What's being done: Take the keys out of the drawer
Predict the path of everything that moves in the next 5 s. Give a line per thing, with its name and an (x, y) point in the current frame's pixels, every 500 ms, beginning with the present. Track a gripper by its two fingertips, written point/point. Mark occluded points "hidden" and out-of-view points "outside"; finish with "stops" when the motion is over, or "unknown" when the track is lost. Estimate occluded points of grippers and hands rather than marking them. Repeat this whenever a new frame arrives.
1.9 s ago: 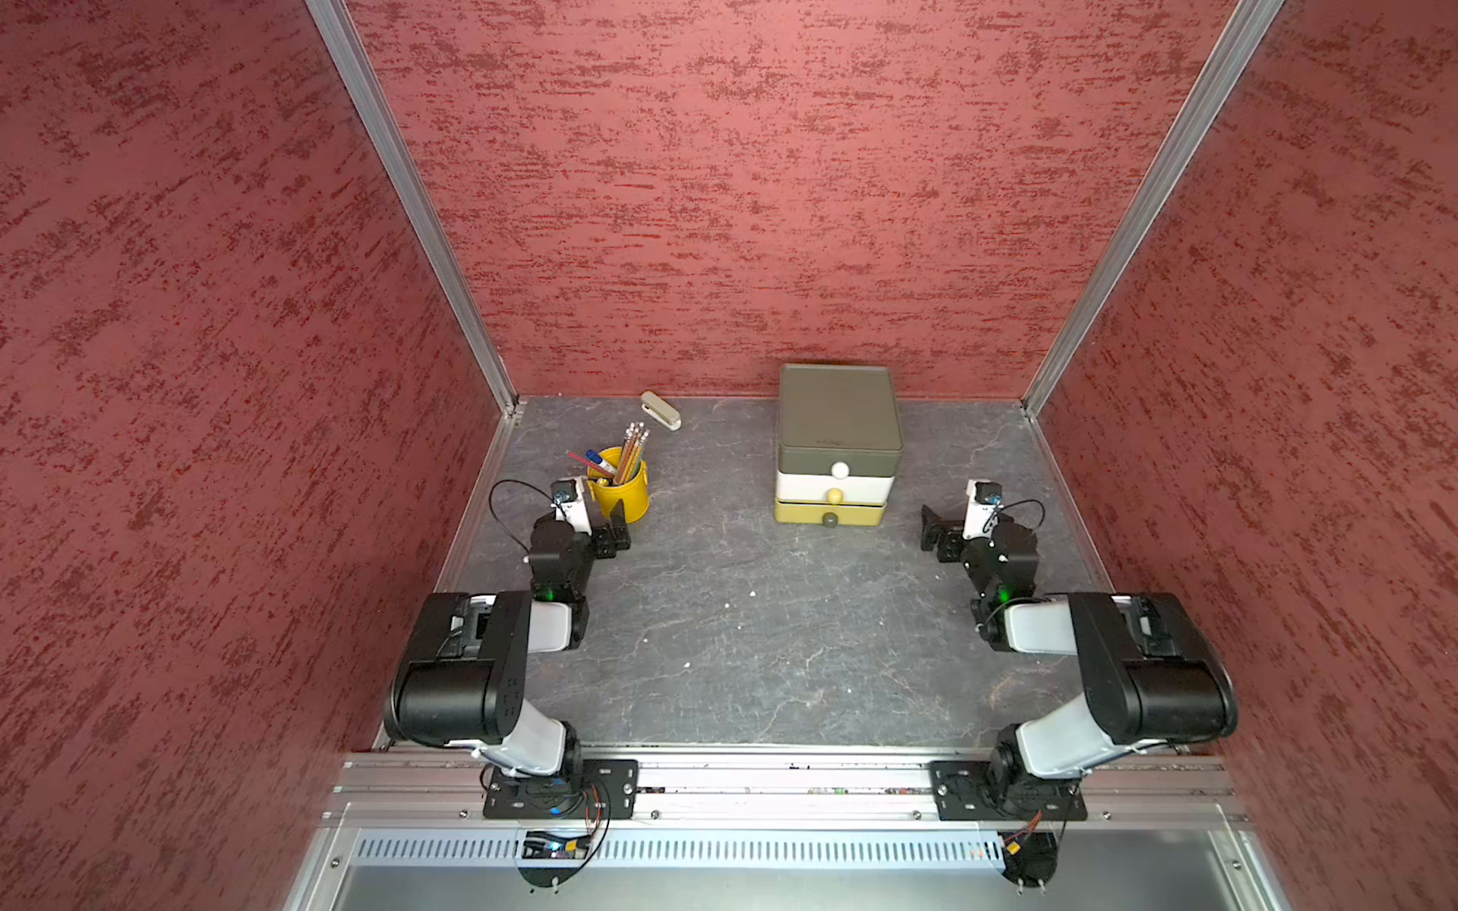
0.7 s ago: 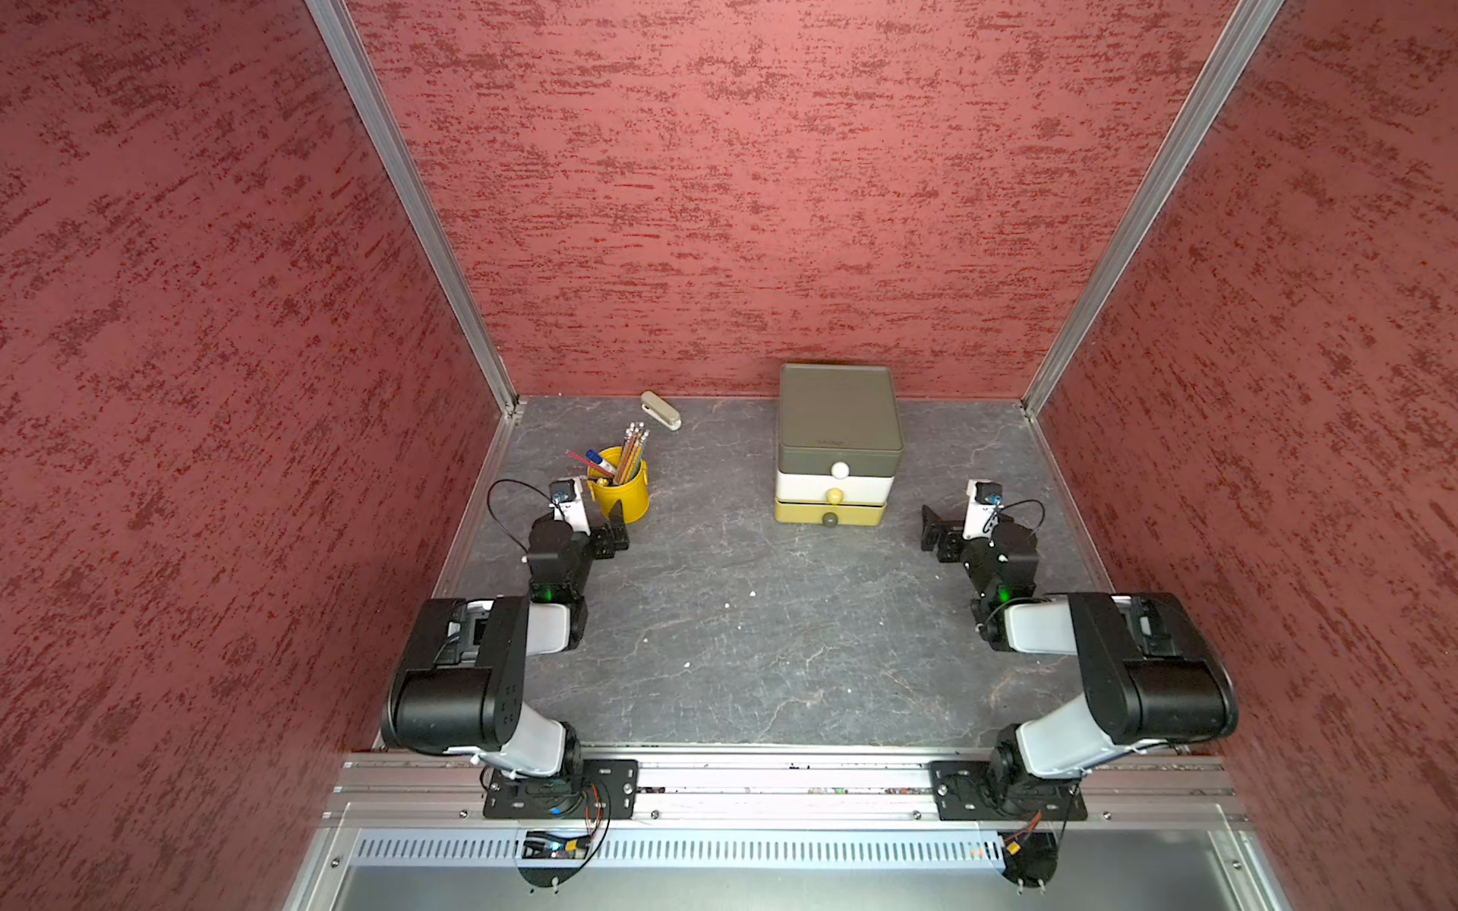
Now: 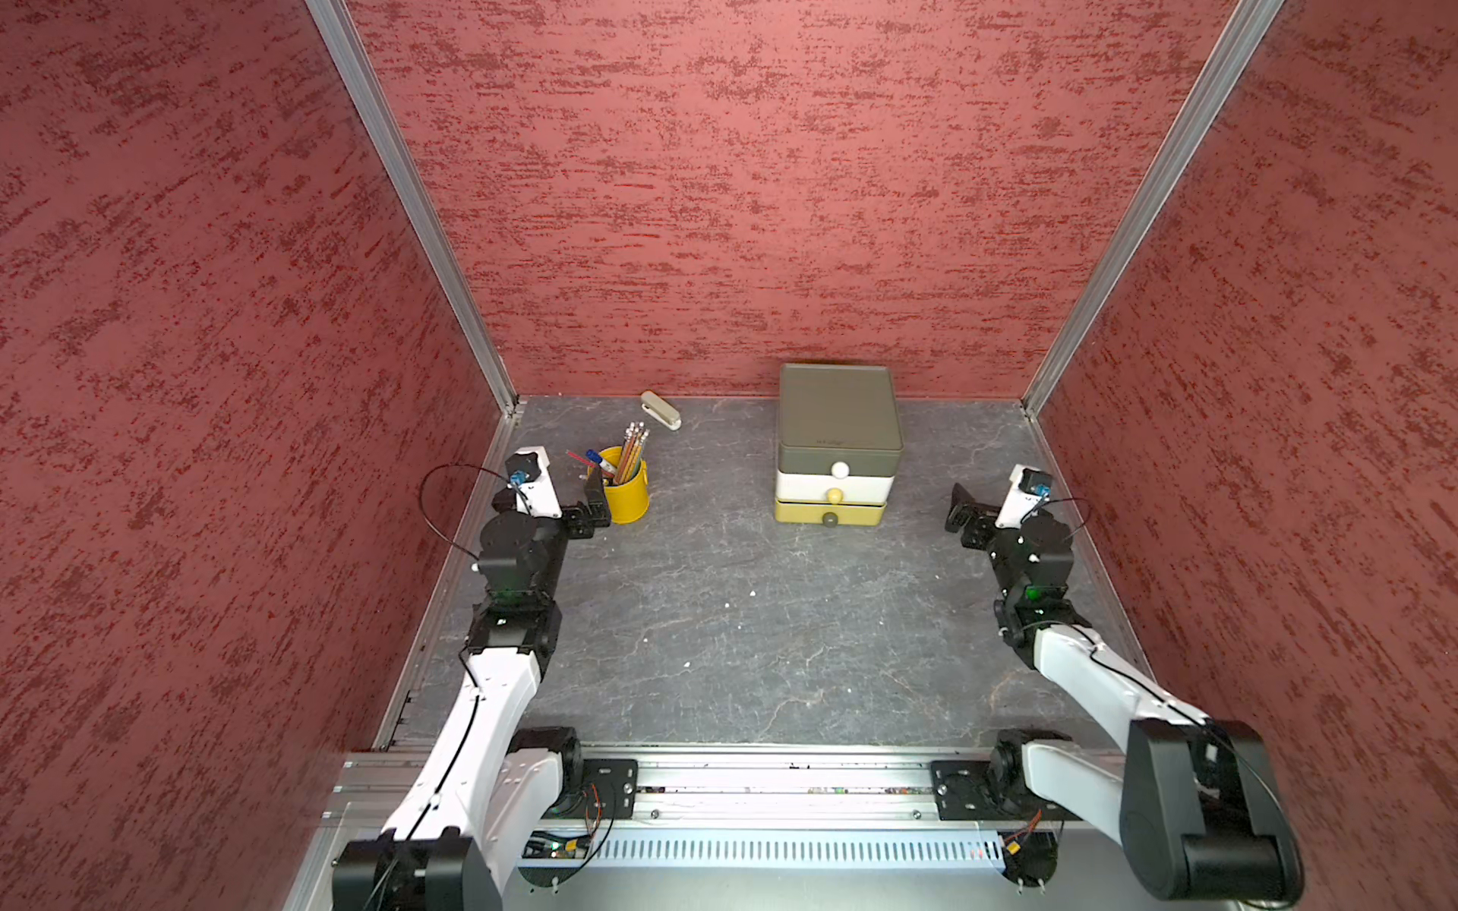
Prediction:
small three-drawer cabinet: (834, 446) (834, 446) (834, 446) (834, 446) (834, 446) (834, 446) (827, 444) (806, 454) (791, 472) (766, 496) (759, 501)
olive drawer with white knob: (836, 424) (836, 424) (836, 424) (836, 424) (836, 424) (836, 424) (827, 421) (808, 433) (791, 453) (768, 478) (761, 485)
robot's left gripper: (534, 470)/(597, 466) (597, 413)/(661, 421) (728, 414)/(772, 408) (778, 414)/(819, 401) (773, 423)/(816, 411) (780, 423)/(823, 412) (771, 426)/(816, 416) (754, 434)/(801, 425) (737, 473)/(790, 462) (741, 532)/(797, 522) (734, 539)/(785, 524)
robot's right gripper: (957, 485)/(1012, 496) (944, 429)/(988, 453) (904, 403)/(936, 433) (885, 404)/(914, 433) (866, 408)/(895, 435) (858, 411)/(890, 436) (845, 414)/(881, 437) (826, 433)/(863, 457) (805, 438)/(845, 459) (771, 426)/(811, 439) (765, 428)/(805, 441)

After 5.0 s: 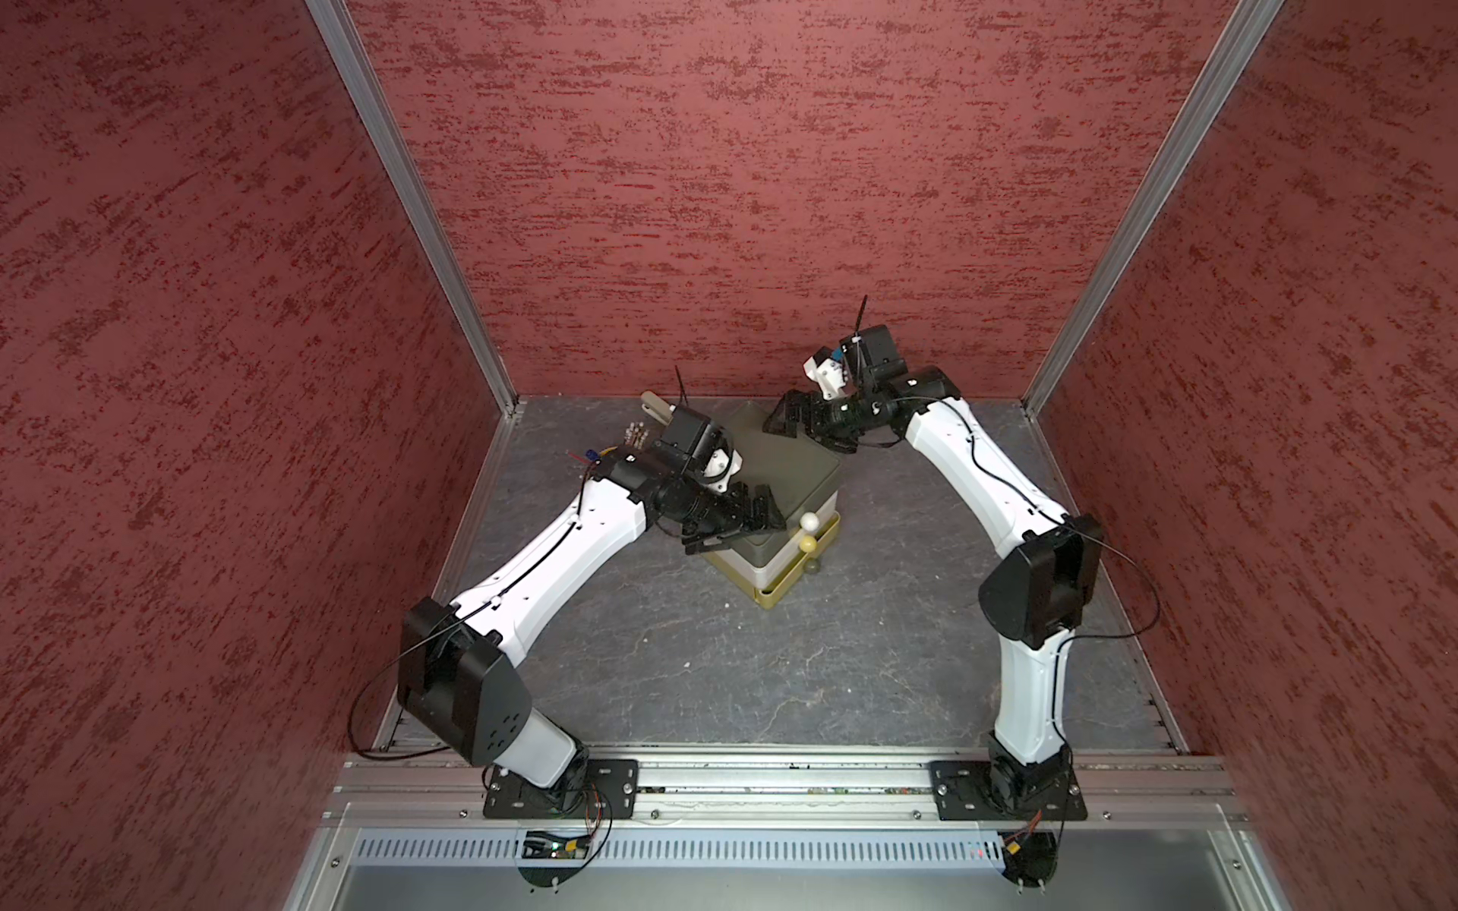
olive drawer with white knob: (761, 485) (761, 490) (761, 490) (761, 490) (761, 490) (761, 490) (761, 490) (761, 490) (761, 490) (784, 510) (809, 532)
robot's left gripper: (734, 539)/(785, 524) (728, 523)/(775, 511) (717, 460)/(765, 451) (741, 472)/(787, 460) (734, 484)/(782, 473) (736, 493)/(782, 482) (740, 500)/(778, 491) stops
robot's right gripper: (765, 428)/(805, 441) (774, 426)/(814, 443) (820, 446)/(862, 465) (834, 558)/(871, 589) (813, 563)/(844, 593) (800, 563)/(821, 585) (807, 545)/(820, 562) (802, 521)/(812, 534) (802, 524)/(809, 534) (818, 540)/(825, 549) (849, 569)/(857, 578)

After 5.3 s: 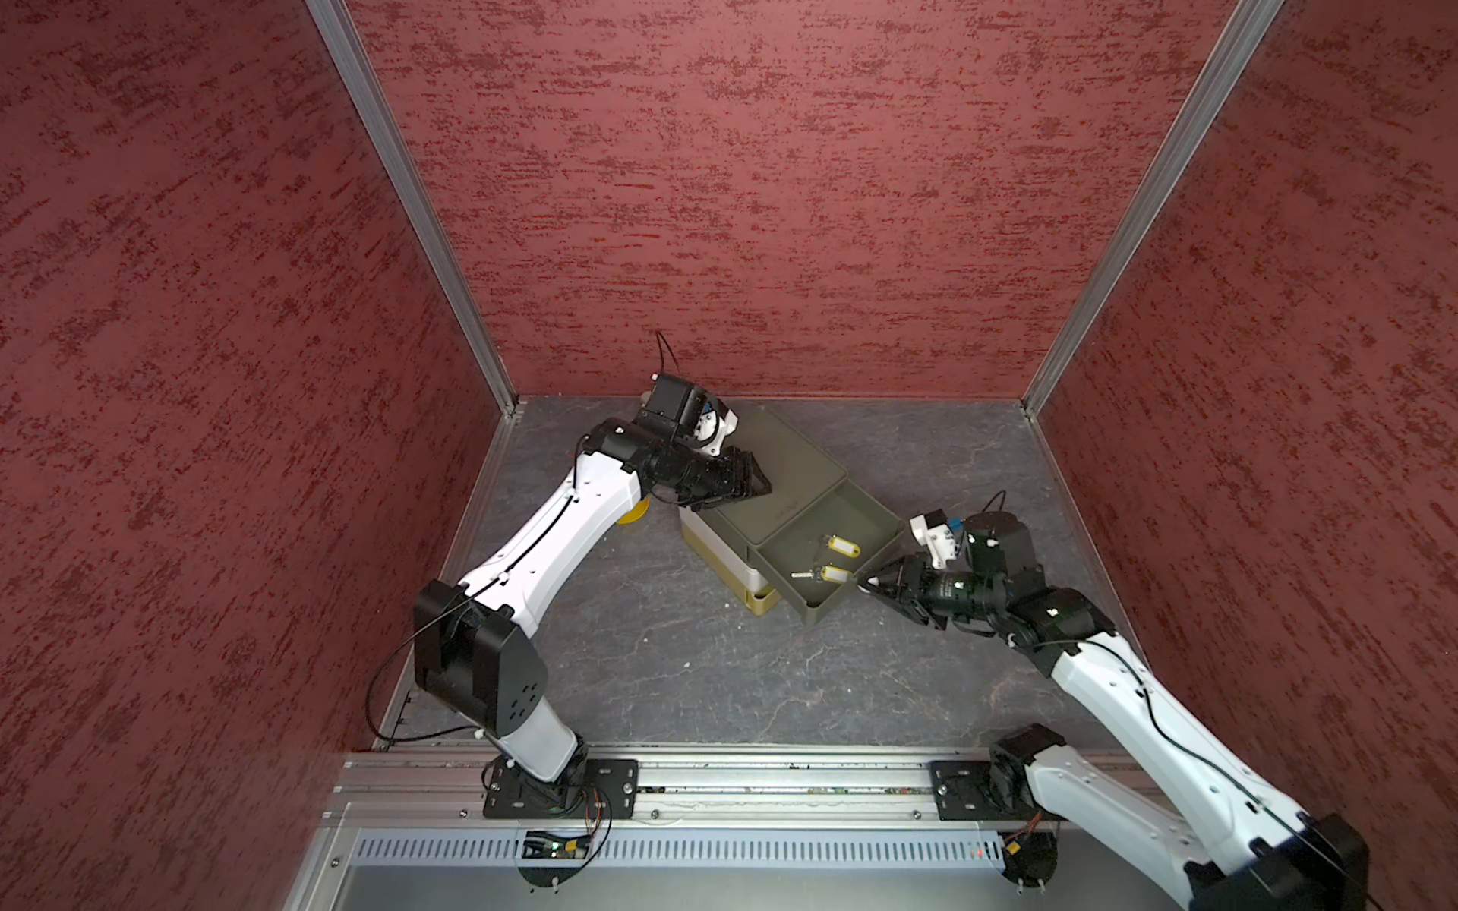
robot's right gripper: (860, 582)/(868, 590) (869, 593)/(878, 601) (873, 597)/(882, 605) (871, 600)/(903, 625) (877, 545)/(922, 569) (823, 541)/(870, 550) (821, 557)/(860, 561) (823, 577)/(852, 580) (827, 590)/(853, 593) stops

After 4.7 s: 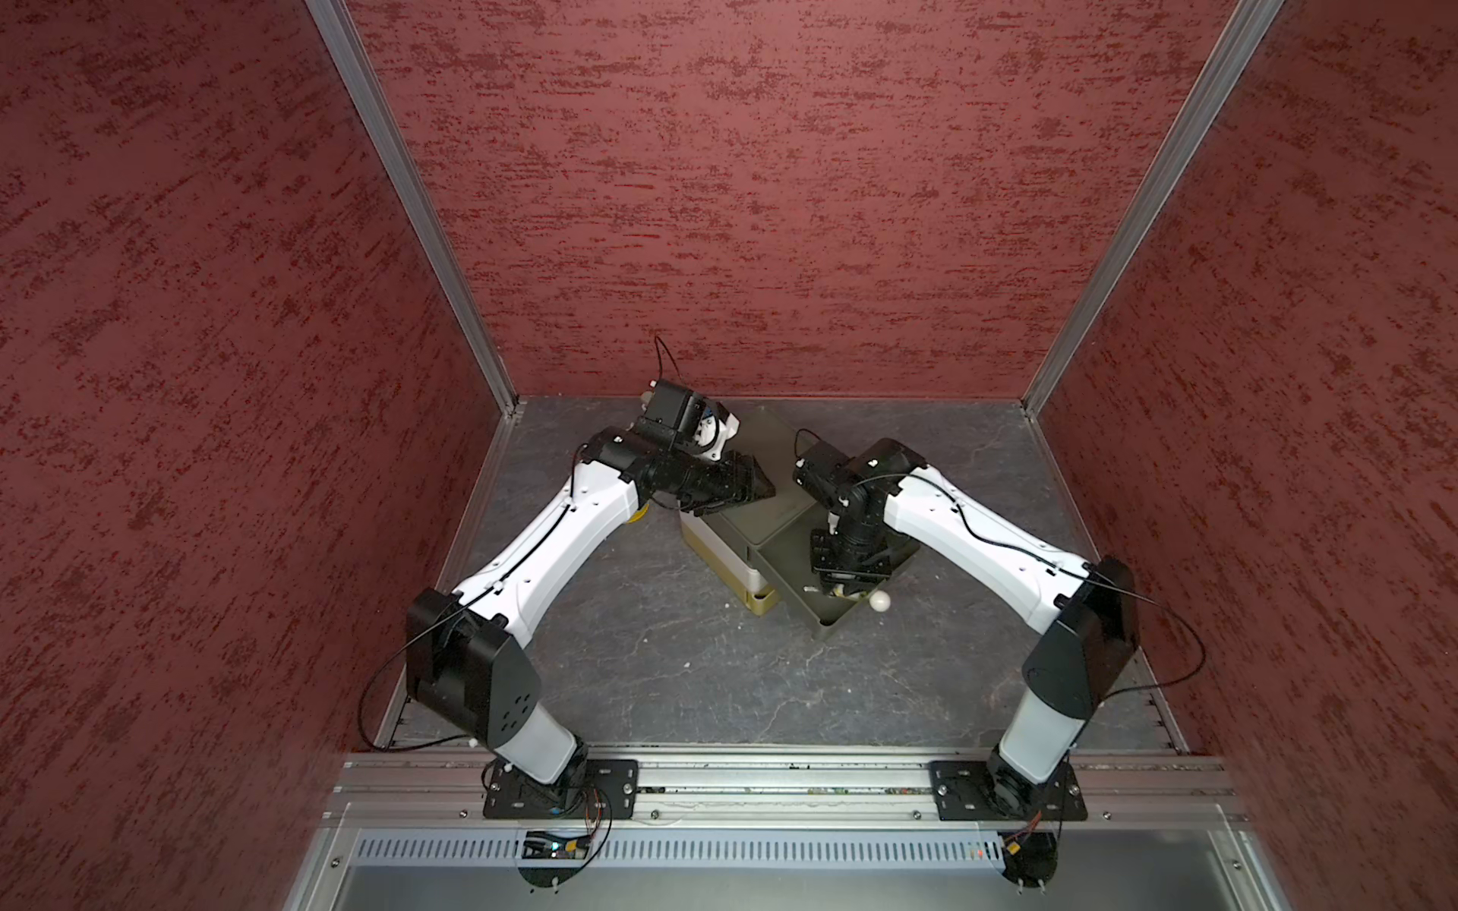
key with yellow tag: (836, 590) (841, 588) (845, 583) (845, 584) (844, 581) (857, 559) (891, 523) (944, 514) (966, 543) (944, 574) (940, 603)
robot's right gripper: (827, 590)/(845, 592) (830, 584)/(850, 585) (835, 576)/(857, 577) (839, 576)/(852, 576) (844, 574)/(844, 575) (838, 548)/(838, 548) (860, 502)/(860, 502) (954, 494)/(954, 494) (979, 529)/(979, 529) (943, 560)/(943, 560) (942, 590)/(942, 591)

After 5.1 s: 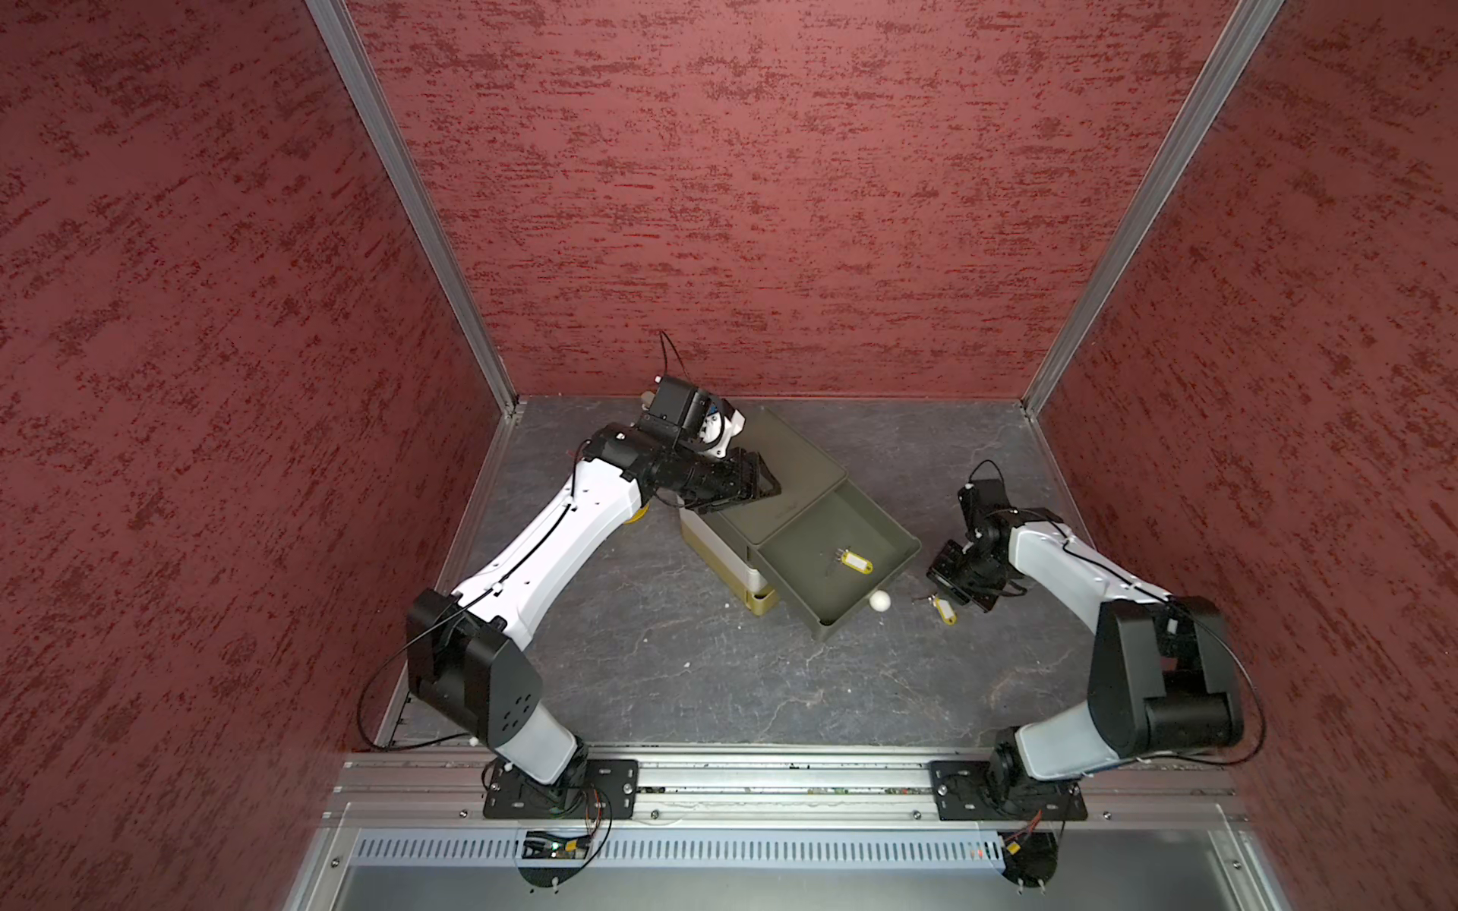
robot's left gripper: (748, 497)/(780, 489) (749, 501)/(781, 492) (750, 500)/(782, 492) (750, 500)/(782, 492) (749, 500)/(782, 492) (748, 499)/(781, 492) (742, 499)/(776, 493) (741, 499)/(775, 493) (740, 499)/(774, 493) (749, 491)/(784, 498) (760, 528)/(794, 554)
robot's right gripper: (942, 594)/(942, 595) (942, 603)/(942, 603) (938, 599)/(948, 606) (944, 587)/(959, 597) (972, 526)/(988, 539) (915, 479)/(932, 490) (847, 527)/(868, 532) (834, 549)/(856, 554) stops

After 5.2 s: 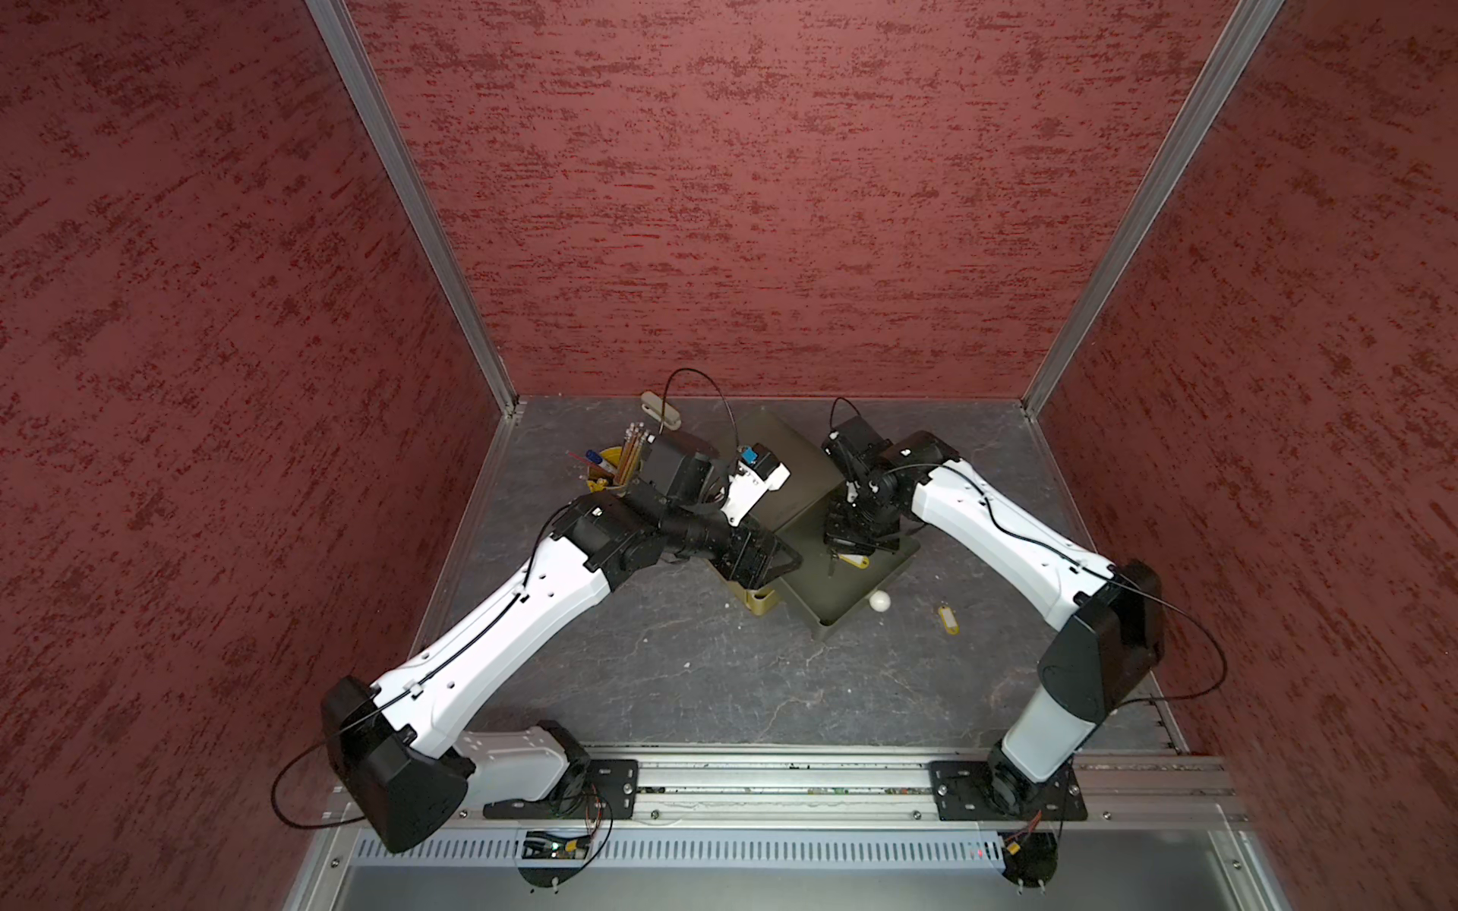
key with yellow tag: (850, 558) (851, 553) (862, 535) (905, 527) (955, 560) (957, 607) (946, 622) (936, 631) stops
robot's left gripper: (768, 531)/(801, 561) (773, 535)/(806, 566) (777, 531)/(817, 571) (804, 539)/(842, 590) (859, 573)/(881, 645) (888, 603)/(905, 680) (896, 615)/(911, 692) (894, 612)/(910, 689) (891, 609)/(908, 686) (886, 600)/(905, 675) (824, 515)/(867, 560)
robot's right gripper: (843, 548)/(843, 548) (844, 545)/(844, 546) (859, 525)/(859, 525) (909, 512)/(909, 512) (964, 551)/(964, 551) (956, 604)/(957, 604) (942, 622)/(943, 622) (932, 621)/(932, 621) (927, 631)/(927, 631) (921, 619)/(937, 628) (926, 607)/(945, 620)

